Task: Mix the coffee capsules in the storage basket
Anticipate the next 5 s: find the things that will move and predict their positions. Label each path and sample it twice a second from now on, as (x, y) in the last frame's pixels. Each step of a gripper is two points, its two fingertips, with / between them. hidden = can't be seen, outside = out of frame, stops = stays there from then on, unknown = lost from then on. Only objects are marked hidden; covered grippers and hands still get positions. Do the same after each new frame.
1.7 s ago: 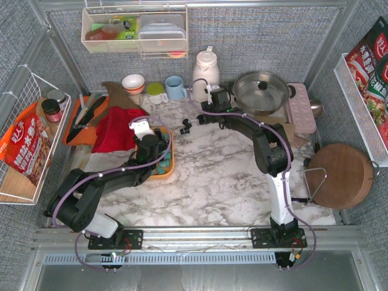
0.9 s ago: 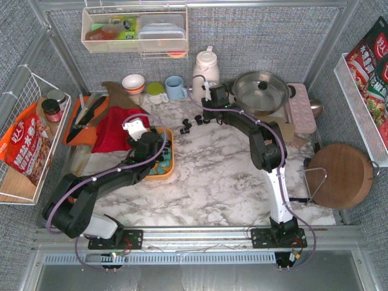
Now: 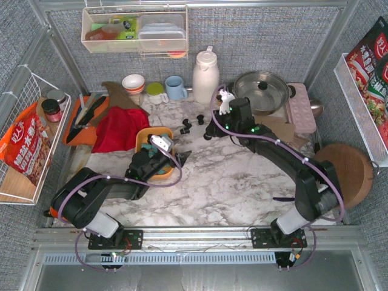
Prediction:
black coffee capsule: (207, 135) (200, 141) (192, 146) (179, 145) hidden hidden hidden hidden (150, 138) stops
black coffee capsule: (200, 119) (200, 119) (200, 119) (200, 119) (200, 119) hidden hidden (207, 121) (202, 132) (196, 148) (193, 154)
robot's left gripper: (179, 140)/(192, 151) (190, 144)/(200, 160) (194, 148)/(199, 155) (182, 139)/(189, 144) (151, 137)/(161, 135) (146, 144)/(161, 135) (144, 143)/(159, 134) (152, 137)/(168, 132) (176, 137)/(190, 146) (189, 146)/(201, 163) (193, 148)/(203, 165)
robot's right gripper: (206, 129)/(210, 128) (194, 144)/(197, 142) (190, 148)/(192, 147) (192, 137)/(202, 133) (200, 119)/(210, 115) (196, 118)/(204, 114) (203, 120)/(209, 118) (207, 120)/(210, 119) (200, 140)/(204, 138) (196, 156)/(199, 154) (193, 158)/(196, 156)

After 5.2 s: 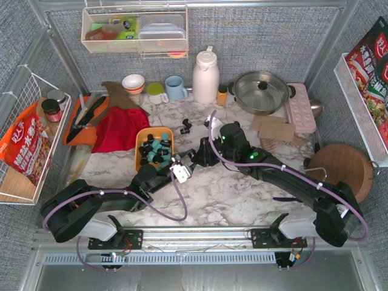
black coffee capsule: (192, 154) (184, 150) hidden (153, 154) (153, 155) hidden hidden (149, 149) stops
robot's left gripper: (194, 150)/(200, 160) (177, 145)/(187, 151) (158, 162)/(168, 161) (148, 170)/(157, 166) (144, 165)/(159, 159) (150, 160)/(166, 158) (148, 157)/(165, 155) (147, 159)/(163, 158) (148, 160)/(163, 159) (156, 158)/(171, 159) (179, 153)/(191, 159)
robot's right gripper: (192, 159)/(195, 157) (195, 140)/(205, 137) (186, 127)/(198, 122) (178, 131)/(191, 126) (181, 133)/(190, 130) (187, 130)/(191, 128) (178, 126)/(195, 122) (178, 127)/(194, 127) (182, 128)/(190, 129) (192, 132)/(202, 131) (205, 145)/(214, 142)

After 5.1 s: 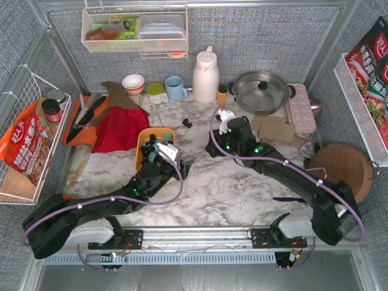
black coffee capsule: hidden hidden hidden hidden (199, 162) (197, 160) (190, 155) (176, 149) hidden hidden hidden
robot's left gripper: (182, 153)/(194, 161) (197, 153)/(208, 166) (199, 150)/(210, 164) (200, 153)/(209, 166) (201, 157)/(206, 164) (199, 157)/(204, 163) (188, 153)/(193, 157) (168, 151)/(174, 152) (154, 162)/(161, 161) (150, 164)/(162, 161) (147, 156)/(164, 153)
robot's right gripper: (206, 148)/(215, 144) (206, 154)/(214, 150) (200, 157)/(207, 152) (196, 161)/(201, 155) (195, 161)/(200, 155) (199, 158)/(209, 150) (212, 146)/(230, 140) (226, 144)/(246, 145) (226, 145)/(246, 145) (206, 139)/(223, 136) (185, 119)/(194, 114)

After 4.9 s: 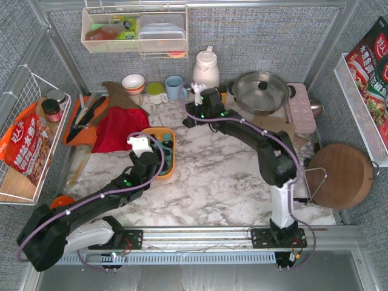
black coffee capsule: (187, 123) hidden hidden hidden hidden hidden (201, 158) (202, 159) (189, 155) hidden hidden
robot's left gripper: (149, 160)/(166, 156) (146, 154)/(163, 152) (148, 155)/(165, 154) (148, 155)/(165, 154) (152, 153)/(169, 155) (175, 149)/(190, 163) (193, 146)/(206, 166) (203, 148)/(214, 165) (200, 151)/(208, 161) (164, 142)/(175, 146) (150, 145)/(170, 147)
robot's right gripper: (188, 120)/(200, 115) (183, 123)/(189, 119) (184, 126)/(189, 121) (184, 126)/(186, 124) (188, 128)/(190, 125) (199, 146)/(202, 144) (201, 159)/(204, 156) (203, 165)/(205, 163) (202, 163)/(207, 160) (232, 149)/(254, 146) (263, 154)/(284, 158)

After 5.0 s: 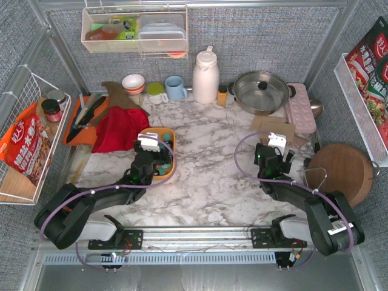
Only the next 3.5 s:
robot's left gripper: (150, 144)/(170, 146) (129, 149)/(151, 146) (100, 165)/(121, 158) (100, 153)/(120, 148) (92, 151)/(110, 142) stops
robot's right gripper: (264, 153)/(285, 158) (260, 148)/(280, 151) (255, 146)/(275, 148) stops

